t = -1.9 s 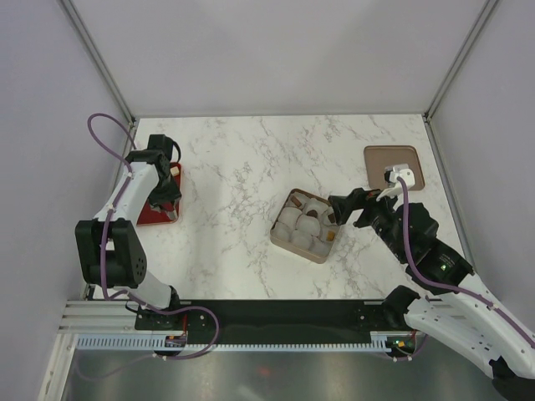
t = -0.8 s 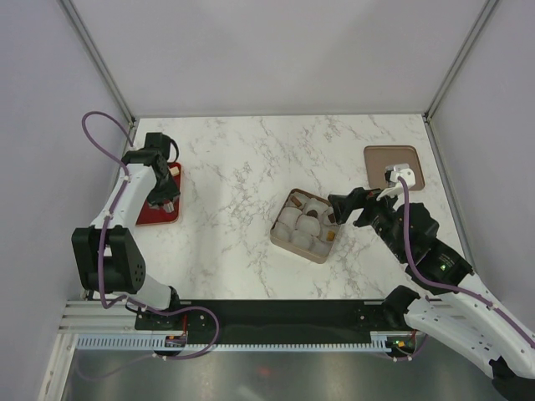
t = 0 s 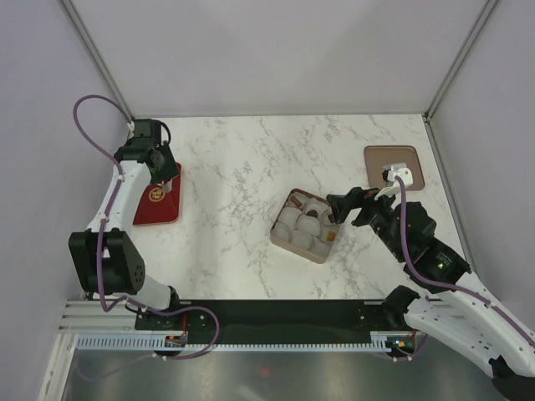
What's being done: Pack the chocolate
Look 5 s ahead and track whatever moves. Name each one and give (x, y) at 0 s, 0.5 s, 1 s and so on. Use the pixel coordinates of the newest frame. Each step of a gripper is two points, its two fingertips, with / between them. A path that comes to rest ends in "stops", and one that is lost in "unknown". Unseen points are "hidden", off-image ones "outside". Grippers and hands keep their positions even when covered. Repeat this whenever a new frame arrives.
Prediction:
metal tongs: (163, 173) (162, 175) (161, 181) (160, 182) (160, 183) (158, 187) stops
robot's left gripper: (160, 180)/(174, 175) (158, 183)/(171, 178) (156, 191)/(169, 186) (156, 193)/(169, 188) (156, 195)/(169, 190) (152, 201)/(164, 196) stops

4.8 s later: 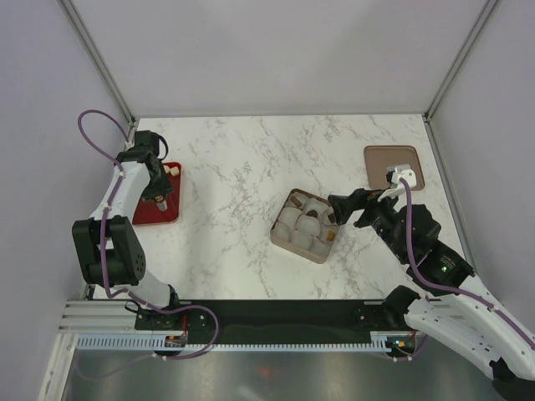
metal tongs: (158, 190) (158, 189) (165, 182) (173, 175) (196, 175) (280, 207) (288, 230) (290, 232) (290, 227) (274, 208) (222, 175)
robot's left gripper: (153, 201)/(165, 197) (155, 199)/(164, 196) (155, 200)/(164, 197) (153, 199)/(161, 196) (195, 174)/(204, 174) (274, 214)/(283, 217) (279, 235)/(288, 239) (282, 238)/(290, 241) (282, 231)/(293, 236) (278, 218)/(291, 223) (198, 173)/(212, 170)
robot's right gripper: (330, 196)/(357, 191) (330, 196)/(357, 191) (330, 196)/(357, 191) (329, 196)/(357, 191) (332, 192)/(361, 189) (357, 183)/(388, 183) (363, 182)/(396, 184) (366, 181)/(398, 184) (366, 182)/(399, 184) (366, 182)/(398, 184) (352, 184)/(382, 184)

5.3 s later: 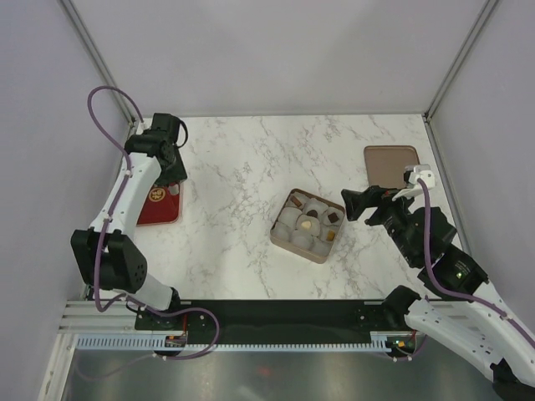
metal tongs: (172, 174) (167, 175) (164, 177) (163, 181) (161, 182) (158, 180) (156, 180) (155, 179) (158, 180) (196, 194) (234, 208)
robot's left gripper: (166, 186)/(179, 182) (162, 188)/(174, 183) (157, 189)/(168, 184) (156, 191)/(167, 186) (155, 193)/(166, 188) (154, 191)/(165, 185) (154, 192)/(162, 188) (153, 194)/(162, 190) (150, 191)/(159, 187) (206, 181)/(215, 180) (253, 212)/(263, 216)
robot's right gripper: (343, 190)/(372, 187) (345, 190)/(374, 187) (345, 189)/(375, 186) (345, 188)/(374, 186) (345, 188)/(375, 185) (345, 188)/(374, 186) (345, 188)/(374, 186) (344, 188)/(374, 185) (343, 188)/(372, 185) (343, 187)/(373, 185) (357, 182)/(388, 182)

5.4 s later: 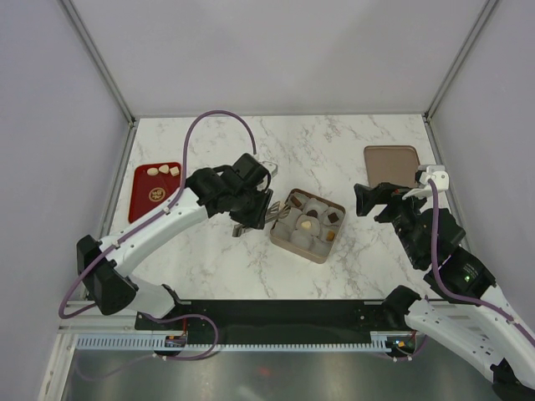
metal tongs: (262, 219) (267, 217) (269, 215) (262, 205) (223, 175) (170, 169) (171, 170) (171, 174) (170, 175) (167, 177) (164, 180)
robot's left gripper: (254, 223)/(263, 226) (259, 223)/(268, 227) (260, 219)/(271, 223) (258, 215)/(270, 219) (200, 174)/(213, 173) (167, 179)/(180, 175) (167, 180)/(179, 176) (168, 184)/(180, 180) (164, 187)/(176, 183) (167, 188)/(176, 185) (162, 191)/(170, 188)
robot's right gripper: (356, 184)/(388, 184) (356, 184)/(388, 184) (357, 184)/(389, 184) (357, 184)/(389, 184) (352, 186)/(383, 184) (344, 188)/(374, 186) stops

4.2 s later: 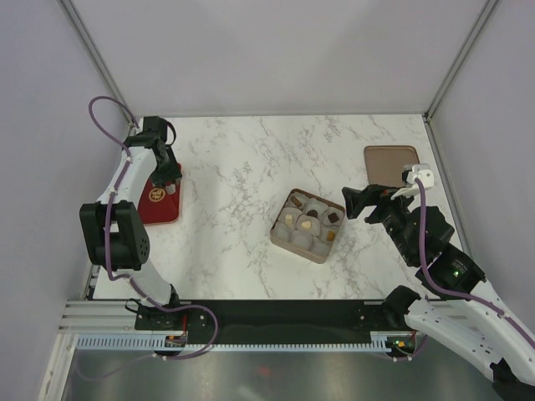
metal tongs: (169, 175) (166, 179) (189, 187) (253, 204) (282, 238) (290, 247) (294, 252) (291, 237) (248, 198) (176, 170) (169, 172)
robot's left gripper: (165, 187)/(176, 183) (166, 190)/(175, 187) (166, 183)/(174, 180) (249, 203)/(257, 206) (277, 244)/(284, 248) (283, 250)/(290, 254) (287, 256)/(295, 260) (287, 249)/(298, 255) (251, 195)/(264, 197) (163, 179)/(177, 175) (165, 185)/(178, 181)
robot's right gripper: (344, 188)/(374, 185) (344, 188)/(374, 185) (346, 187)/(376, 185) (358, 183)/(390, 184) (363, 184)/(395, 186) (363, 184)/(395, 186) (363, 184)/(396, 186) (364, 184)/(396, 186) (363, 185)/(395, 186) (348, 189)/(378, 187) (346, 189)/(376, 187)

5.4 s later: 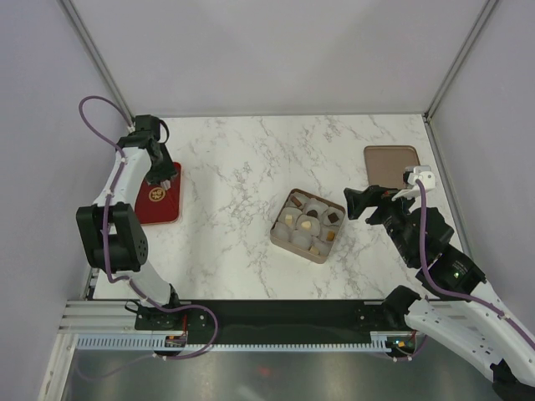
metal tongs: (162, 171) (166, 176) (165, 178) (170, 180) (218, 181) (255, 227) (264, 242) (273, 246) (278, 245) (279, 242) (279, 236)
robot's left gripper: (160, 184)/(172, 179) (164, 185)/(174, 181) (164, 186)/(173, 182) (160, 188)/(168, 185) (200, 182)/(209, 181) (253, 234)/(262, 238) (256, 246)/(264, 250) (266, 249)/(274, 254) (270, 249)/(278, 253) (271, 247)/(281, 253) (270, 222)/(281, 227)
robot's right gripper: (346, 189)/(376, 187) (346, 189)/(376, 187) (346, 189)/(376, 187) (347, 189)/(377, 187) (349, 185)/(380, 184) (358, 183)/(390, 184) stops

